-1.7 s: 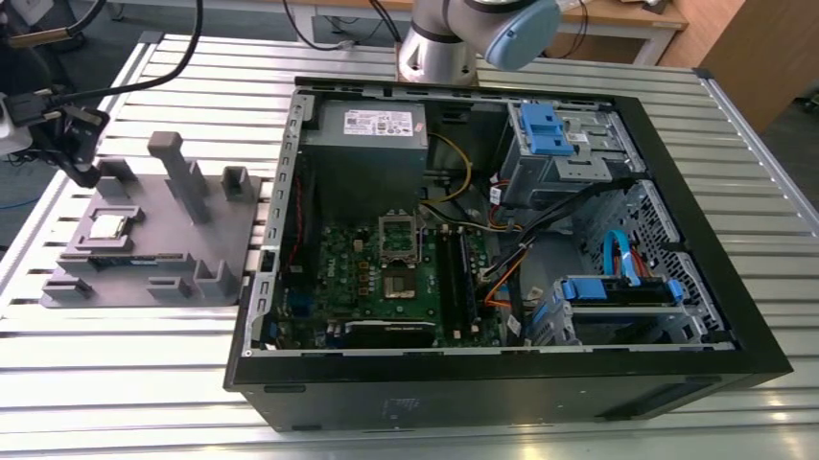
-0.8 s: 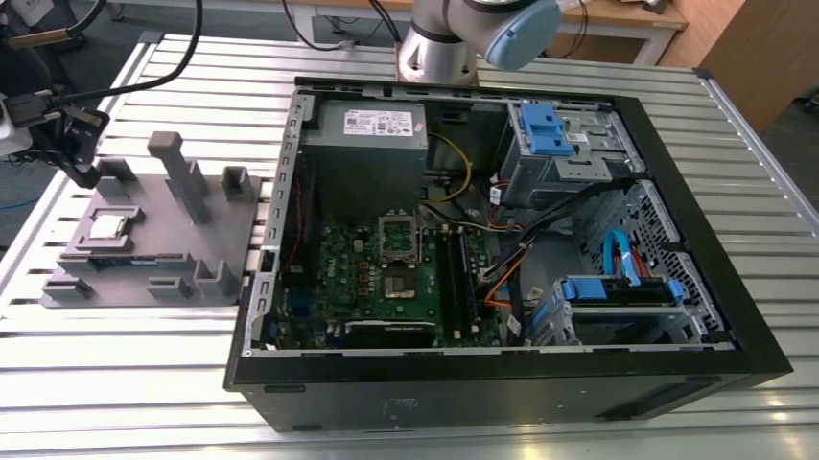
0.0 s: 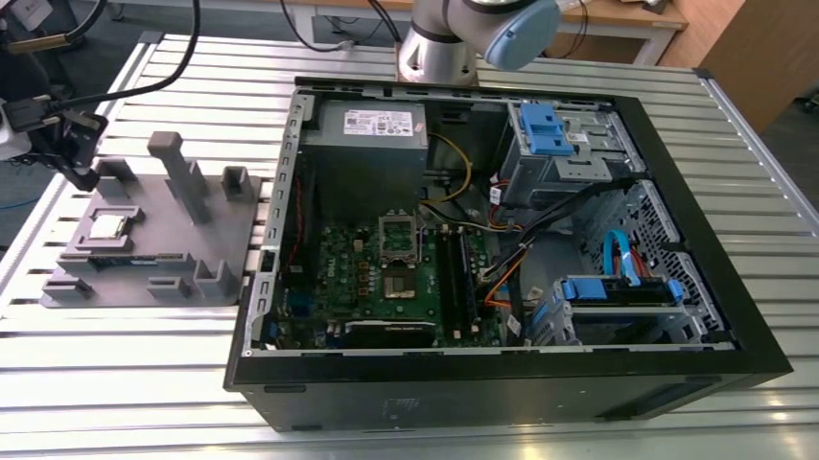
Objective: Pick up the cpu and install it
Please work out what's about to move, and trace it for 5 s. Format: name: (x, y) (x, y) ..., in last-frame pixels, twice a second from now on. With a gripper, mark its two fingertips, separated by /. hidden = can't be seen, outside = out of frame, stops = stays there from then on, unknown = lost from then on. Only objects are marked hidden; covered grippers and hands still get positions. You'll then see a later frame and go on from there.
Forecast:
gripper: (106, 206)/(106, 206) (106, 208)/(105, 208) (105, 208)/(105, 208) (104, 209)/(104, 209) (103, 213)/(102, 213) (102, 218)/(102, 218) (105, 223)/(105, 223) (108, 227)/(108, 227) (110, 231)/(110, 231) (112, 234)/(112, 234) (116, 237)/(115, 237)

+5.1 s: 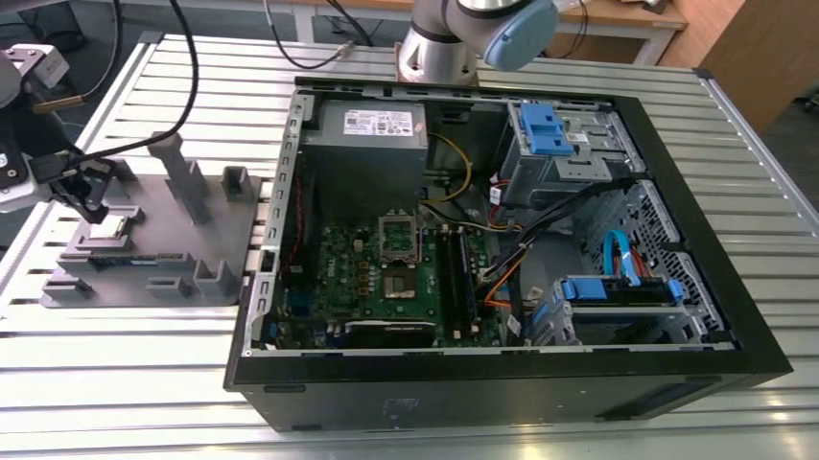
gripper: (116, 236)/(116, 236) (118, 238)/(118, 238) (118, 239)/(118, 239) (119, 241)/(118, 241) (119, 241)/(118, 241) (123, 241)/(114, 241) (130, 241)/(106, 240) (136, 240)/(99, 239) stops

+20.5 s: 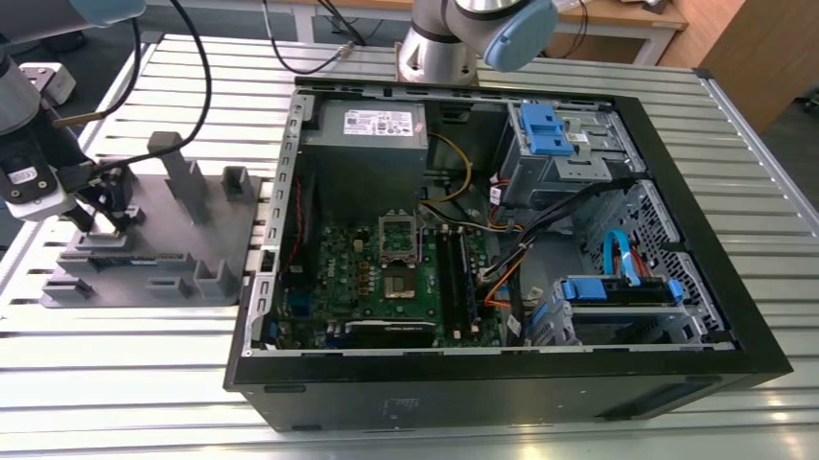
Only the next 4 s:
silver square CPU: (105, 222) (101, 220) (97, 215) (92, 210) (92, 216) (95, 229) stops
gripper: (137, 243)/(108, 245) (135, 241)/(106, 242) (131, 235)/(101, 237) (127, 230)/(96, 231) stops

